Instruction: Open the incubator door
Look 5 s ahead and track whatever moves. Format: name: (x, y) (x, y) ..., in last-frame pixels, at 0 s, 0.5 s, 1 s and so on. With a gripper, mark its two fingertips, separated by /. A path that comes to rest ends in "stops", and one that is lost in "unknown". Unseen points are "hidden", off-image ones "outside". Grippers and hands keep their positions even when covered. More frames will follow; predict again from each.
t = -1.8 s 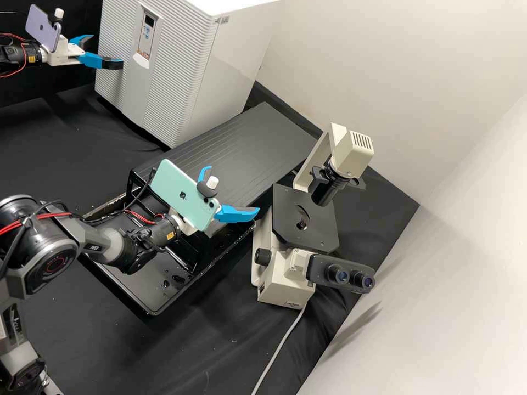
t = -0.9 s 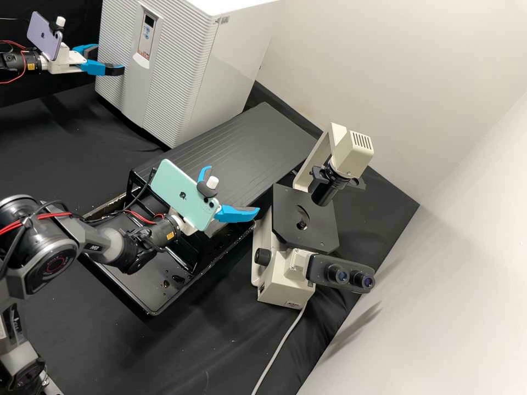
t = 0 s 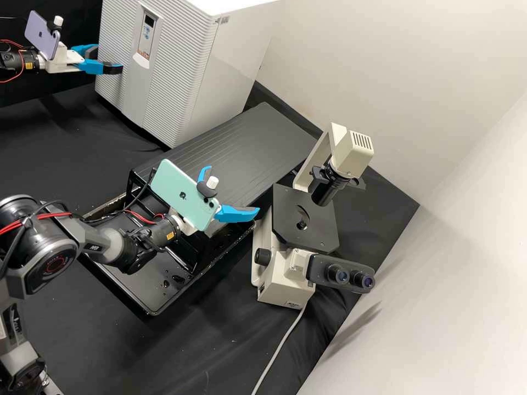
left gripper: (122, 69)/(100, 45) (121, 68)/(100, 45) (120, 67)/(100, 45) (118, 66)/(100, 46) (117, 65)/(100, 46) (116, 65)/(107, 52) (116, 65)/(113, 56) (112, 64)/(109, 55) (106, 64)/(98, 52) (102, 59)/(86, 43) (112, 64)/(92, 40)

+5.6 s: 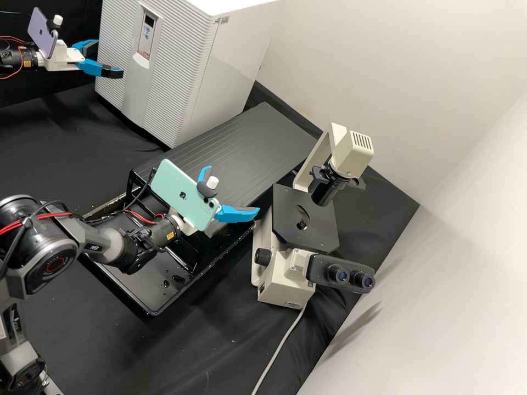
left gripper: (124, 73)/(100, 40) (124, 74)/(100, 43) (122, 71)/(100, 43) (121, 68)/(100, 44) (120, 67)/(100, 44) (118, 66)/(100, 44) (118, 66)/(100, 44) (118, 66)/(100, 44) (116, 65)/(99, 44) stops

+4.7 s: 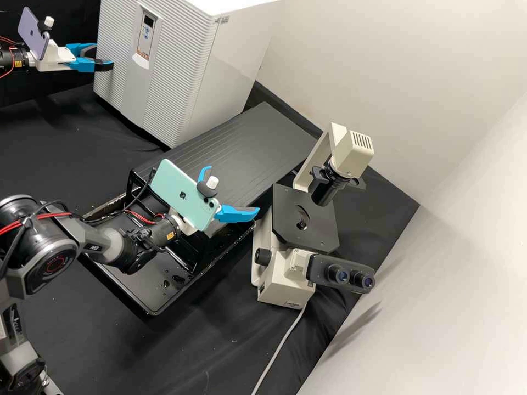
left gripper: (114, 64)/(97, 44) (113, 64)/(97, 44) (112, 63)/(98, 44) (110, 61)/(99, 44) (114, 59)/(112, 49) (114, 58)/(112, 47) (107, 58)/(100, 45) (95, 57)/(81, 37) (93, 58)/(70, 30) (95, 58)/(68, 26) (99, 65)/(73, 29)

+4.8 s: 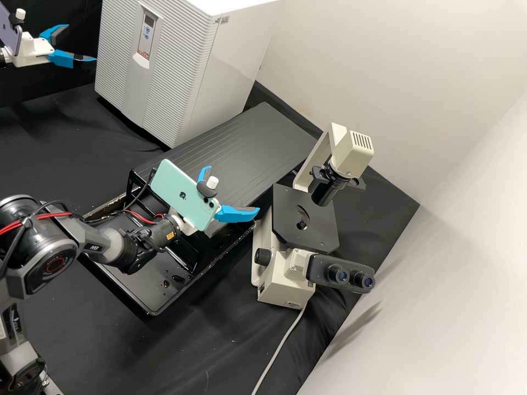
left gripper: (96, 59)/(69, 26) (103, 72)/(80, 34) (93, 74)/(71, 34) (83, 76)/(61, 34) (76, 78)/(56, 35) (72, 82)/(54, 37) (68, 85)/(52, 38) (72, 74)/(54, 28) (78, 60)/(58, 15) (89, 56)/(70, 11) (101, 54)/(84, 9)

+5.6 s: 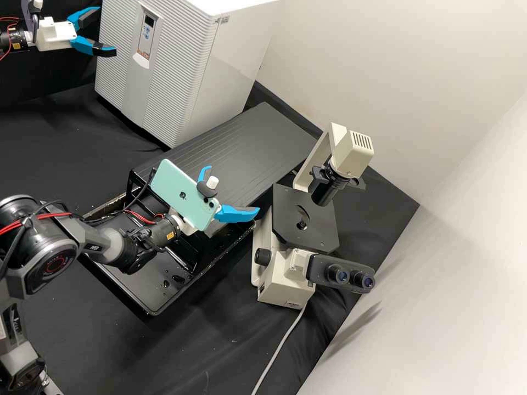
left gripper: (116, 52)/(100, 7) (116, 60)/(101, 17) (110, 65)/(93, 23) (116, 71)/(100, 26) (112, 77)/(100, 30) (103, 86)/(97, 36) (95, 78)/(88, 29) (94, 64)/(81, 15) (99, 58)/(85, 8) (104, 53)/(89, 2) (114, 54)/(99, 5)

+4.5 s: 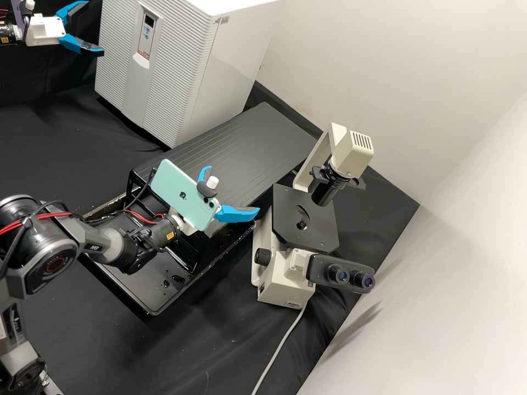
left gripper: (104, 53)/(89, 2) (114, 54)/(99, 5) (119, 62)/(102, 15) (121, 68)/(102, 23) (120, 73)/(101, 29) (117, 84)/(99, 43) (114, 83)/(97, 42) (108, 81)/(91, 38) (107, 79)/(88, 37) (106, 75)/(92, 30) (105, 71)/(96, 24)

